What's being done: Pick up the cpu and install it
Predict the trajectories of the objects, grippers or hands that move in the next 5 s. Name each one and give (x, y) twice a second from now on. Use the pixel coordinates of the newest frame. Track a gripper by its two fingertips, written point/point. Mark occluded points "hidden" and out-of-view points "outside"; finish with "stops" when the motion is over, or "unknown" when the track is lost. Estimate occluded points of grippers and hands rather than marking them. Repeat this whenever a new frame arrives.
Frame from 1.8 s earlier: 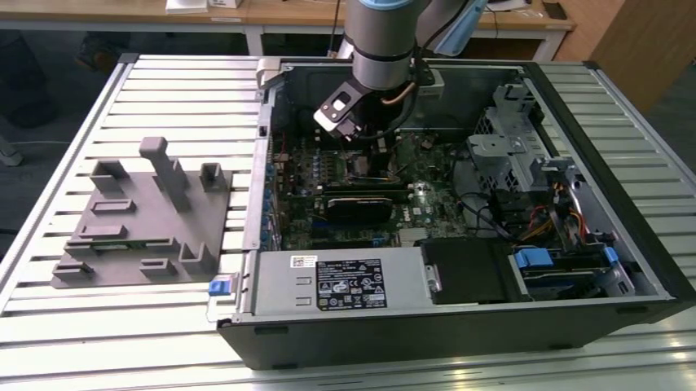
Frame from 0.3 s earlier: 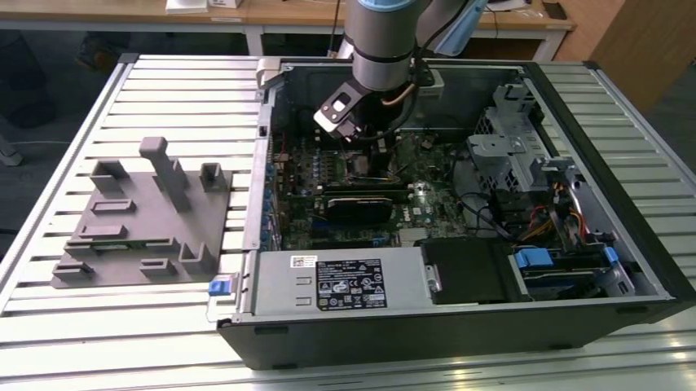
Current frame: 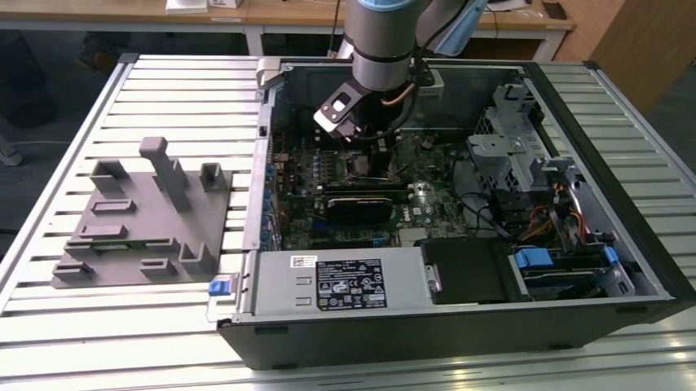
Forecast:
gripper: (373, 180)/(369, 158) (373, 180)/(369, 157) (374, 179)/(369, 155) (373, 173)/(370, 158) (372, 169)/(370, 161) (371, 164)/(371, 164) stops

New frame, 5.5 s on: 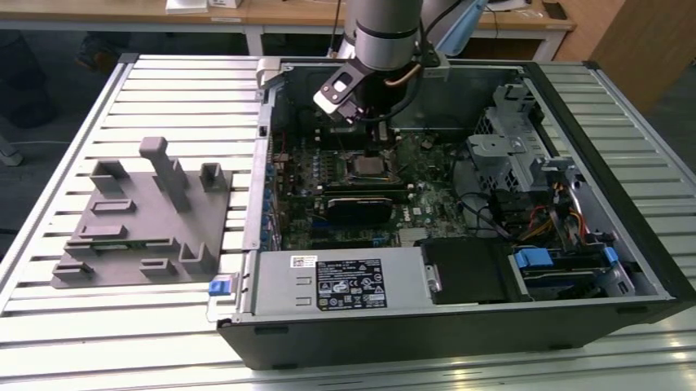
gripper: (371, 159)/(371, 159) (372, 156)/(372, 156) (373, 148)/(373, 147) (374, 145)/(374, 145) (374, 148)/(374, 148) (375, 148)/(375, 148) (377, 148)/(377, 148) (380, 148)/(380, 148) (382, 148)/(382, 148) (386, 148)/(386, 148) (388, 147)/(388, 146)

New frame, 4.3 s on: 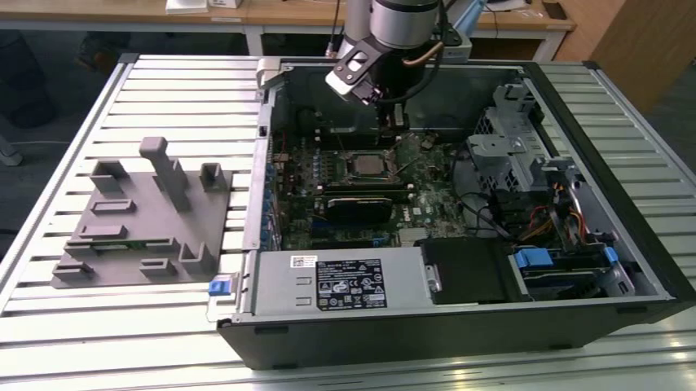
gripper: (384, 148)/(384, 148) (388, 148)/(388, 148) (389, 145)/(388, 145) (394, 144)/(394, 144) (402, 144)/(402, 144) (404, 144)/(404, 144) (404, 144)/(404, 144) (407, 144)/(407, 144) (410, 144)/(410, 144) (412, 144)/(412, 144) (415, 144)/(415, 143)

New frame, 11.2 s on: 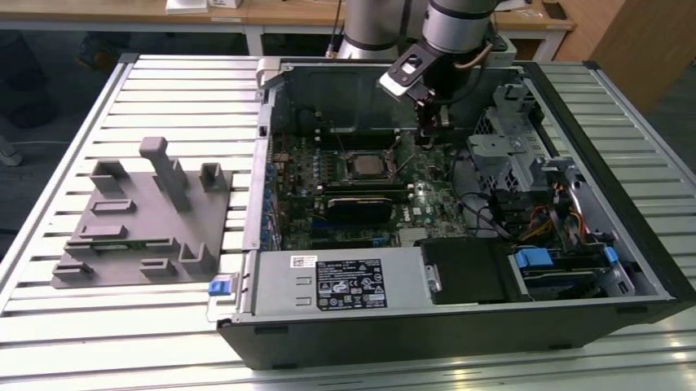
gripper: (420, 147)/(420, 146) (420, 147)/(420, 146) (419, 147)/(419, 147) (419, 147)/(418, 147) (417, 148)/(417, 148) (415, 149)/(415, 149) (413, 150)/(413, 150) (412, 151)/(411, 150) (409, 152)/(409, 151) (406, 152)/(406, 152) (402, 153)/(402, 153)

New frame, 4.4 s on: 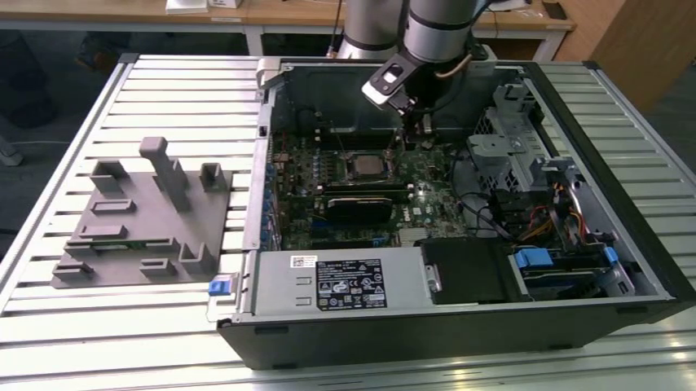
metal CPU socket cover: (393, 151) (390, 150) (387, 150) (376, 159) (370, 164) stops
gripper: (407, 152)/(407, 152) (403, 153)/(403, 153) (398, 153)/(398, 153) (393, 154)/(393, 154) (389, 155)/(389, 154) (385, 155)/(385, 155) (384, 156)/(384, 155) (383, 156)/(382, 155) (374, 157)/(374, 157) (369, 159)/(369, 159) (365, 161)/(365, 161)

